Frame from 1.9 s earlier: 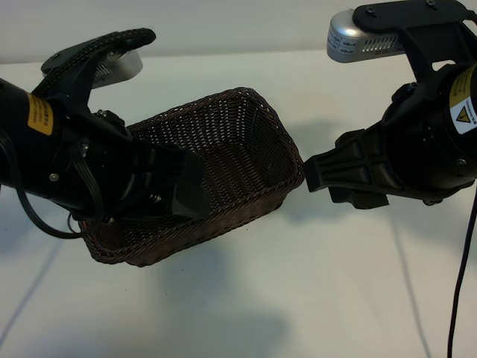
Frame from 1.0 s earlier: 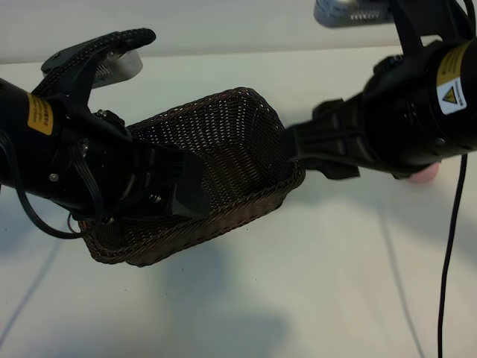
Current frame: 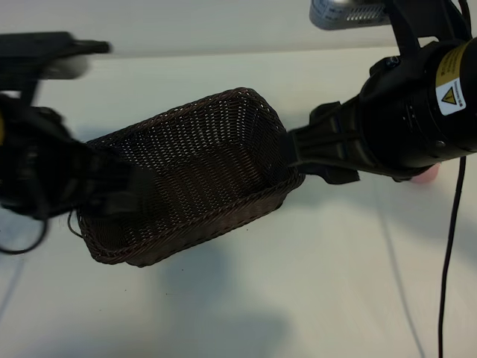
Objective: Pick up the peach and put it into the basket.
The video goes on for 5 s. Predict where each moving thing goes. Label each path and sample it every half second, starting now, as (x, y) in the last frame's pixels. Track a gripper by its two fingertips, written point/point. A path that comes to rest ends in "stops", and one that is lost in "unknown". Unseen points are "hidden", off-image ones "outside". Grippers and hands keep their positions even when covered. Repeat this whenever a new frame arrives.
dark brown wicker basket: (186, 177) (186, 177) (186, 177) (186, 177) (186, 177) (186, 177) (186, 177) (187, 180) (188, 182) (197, 164) (212, 138)
robot's left gripper: (90, 193)/(135, 197) outside/(39, 176) (10, 221)/(55, 208) (17, 232)/(55, 216) (62, 221)/(95, 207) (84, 222)/(114, 208) (88, 229)/(116, 217) (99, 224)/(104, 222) (98, 221)/(103, 218) (101, 204)/(106, 201) (118, 164)/(123, 162)
robot's right gripper: (300, 159)/(348, 151) (314, 172)/(360, 158) (322, 180)/(368, 166) stops

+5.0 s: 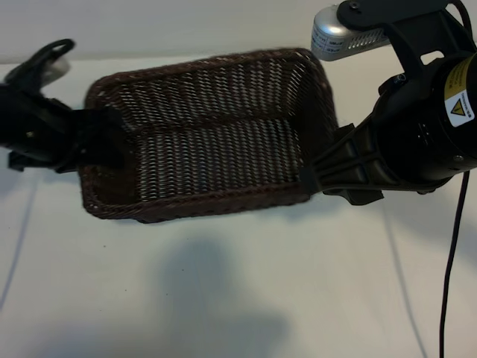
dark brown wicker basket: (210, 136) (238, 161) (245, 168) (249, 171) stops
robot's left gripper: (113, 164)/(118, 162) (150, 174)/(156, 172) (160, 182)/(165, 181) (159, 183)/(170, 181) (134, 172)/(165, 166) (91, 146)/(127, 140) (106, 151)/(144, 147) (111, 146)/(151, 145) (142, 166)/(184, 167) (146, 163)/(188, 162) (159, 169)/(202, 169)
robot's right gripper: (322, 183)/(369, 168) (322, 183)/(369, 168) (323, 184)/(369, 169) (324, 185)/(370, 170) (324, 185)/(370, 170) (325, 187)/(371, 171) (325, 187)/(372, 172) (328, 190)/(375, 175) (330, 192)/(377, 176) (331, 192)/(378, 178) (334, 196)/(381, 181)

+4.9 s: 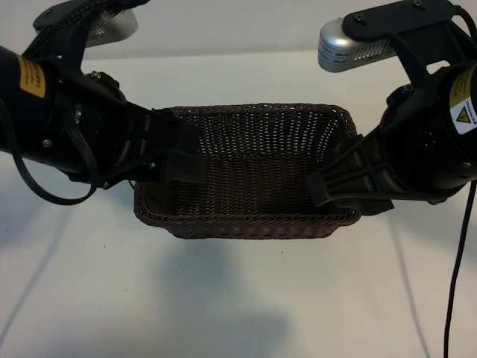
robot's left gripper: (159, 168)/(202, 169) (151, 178)/(194, 179) stops
robot's right gripper: (334, 195)/(381, 181) (334, 196)/(381, 181) (335, 196)/(382, 181) (335, 195)/(382, 181) (335, 195)/(383, 181) (338, 190)/(386, 178) (399, 126)/(450, 118) (409, 107)/(453, 103) (391, 131)/(428, 130) (417, 134)/(450, 136) (404, 156)/(434, 158)

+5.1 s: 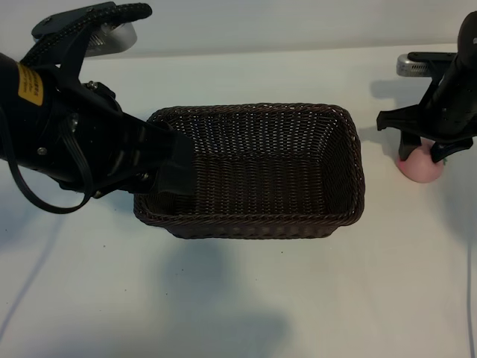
pink peach: (420, 160) (431, 144) (442, 128) (448, 112) (365, 128) (316, 149) (289, 182) (286, 189) (283, 204) stops
robot's right gripper: (404, 158)/(433, 160) (416, 164)/(420, 164) (432, 145)/(435, 145) (457, 110)/(460, 110) (370, 121)/(373, 121) (319, 142)/(322, 142) (285, 181)/(287, 180) (272, 185)/(296, 182) (285, 148)/(319, 143) (352, 135)/(392, 128) (348, 170)/(389, 160)

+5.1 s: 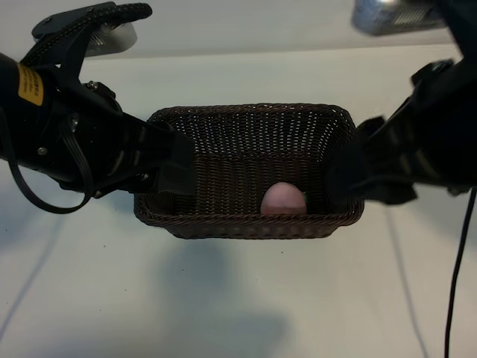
robot's right gripper: (334, 188)/(375, 176) (318, 208)/(363, 196) (325, 208)/(371, 198) (329, 201)/(377, 195) (331, 195)/(381, 196) (331, 195)/(381, 196) (332, 195)/(381, 196) (331, 195)/(381, 196) (334, 200)/(383, 201) stops

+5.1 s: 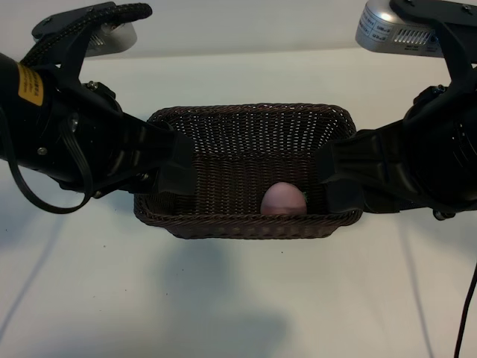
robot's left gripper: (150, 179)/(192, 181) (150, 179)/(192, 181) (150, 179)/(192, 181) (150, 179)/(192, 181) (150, 179)/(192, 181) (150, 179)/(192, 181) (150, 179)/(192, 181) (150, 179)/(192, 181) (142, 195)/(184, 198) (143, 206)/(185, 209) (145, 202)/(187, 205)
robot's right gripper: (333, 201)/(383, 201) (333, 201)/(382, 201) (333, 201)/(382, 201) (333, 201)/(382, 201) (334, 203)/(383, 202) (336, 213)/(384, 212) (334, 215)/(383, 214) (332, 218)/(380, 217) (329, 221)/(378, 220) (330, 220)/(379, 219) (320, 223)/(369, 221)

